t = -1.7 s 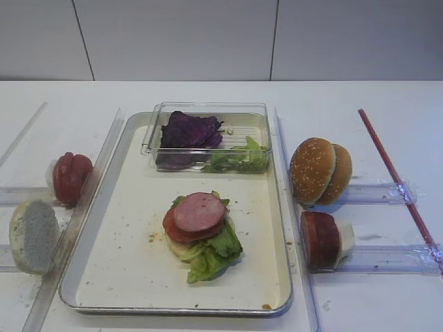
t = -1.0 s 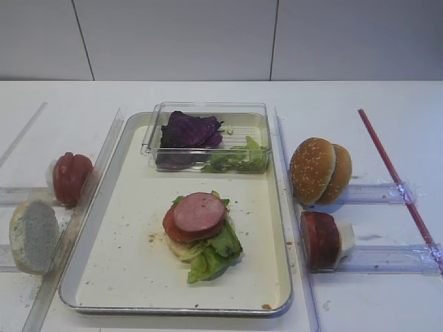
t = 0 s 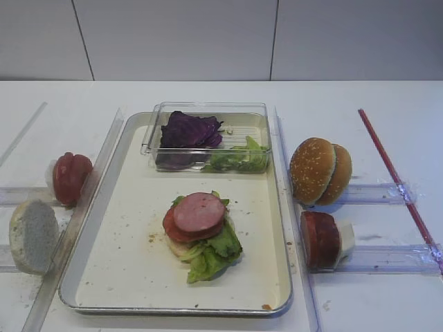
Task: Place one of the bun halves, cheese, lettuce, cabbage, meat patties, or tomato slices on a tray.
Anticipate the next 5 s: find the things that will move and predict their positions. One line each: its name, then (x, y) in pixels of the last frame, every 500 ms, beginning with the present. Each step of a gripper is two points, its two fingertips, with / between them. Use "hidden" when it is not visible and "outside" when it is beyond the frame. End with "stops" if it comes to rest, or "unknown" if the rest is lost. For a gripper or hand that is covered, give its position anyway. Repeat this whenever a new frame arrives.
robot's left gripper: outside outside outside outside/(19, 72) (10, 86)/(40, 83) (109, 92)/(138, 91) (162, 106)/(188, 107) (171, 117)/(197, 118) (174, 133)/(198, 136) (180, 139)/(196, 140) (186, 134)/(188, 135)

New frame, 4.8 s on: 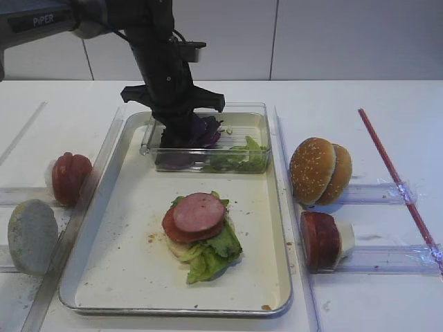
purple cabbage leaf: (188, 130) (191, 113) (195, 96) (190, 95) (188, 111) (197, 184) (196, 189) (195, 195) (197, 199) (194, 204) (189, 208)
robot's left gripper: (185, 139)/(187, 139) (192, 128)/(193, 128) (194, 104)/(195, 104) (187, 87)/(189, 87) (184, 113)/(186, 113) (190, 198)/(192, 199) (178, 198)/(180, 199) (190, 206)/(192, 207) (193, 209)/(195, 209) (180, 205)/(208, 217) (178, 196)/(217, 211)

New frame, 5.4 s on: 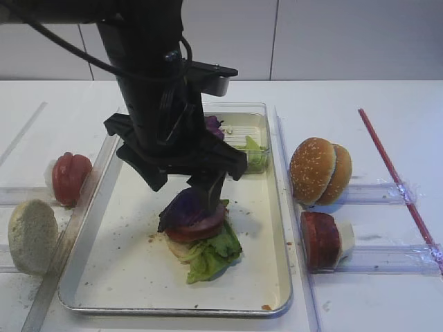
robot's left gripper: (168, 193)/(207, 208) (175, 179)/(214, 193) (165, 164)/(205, 174) (94, 110)/(135, 113) (11, 100)/(55, 102) outside/(13, 86) outside outside outside outside outside

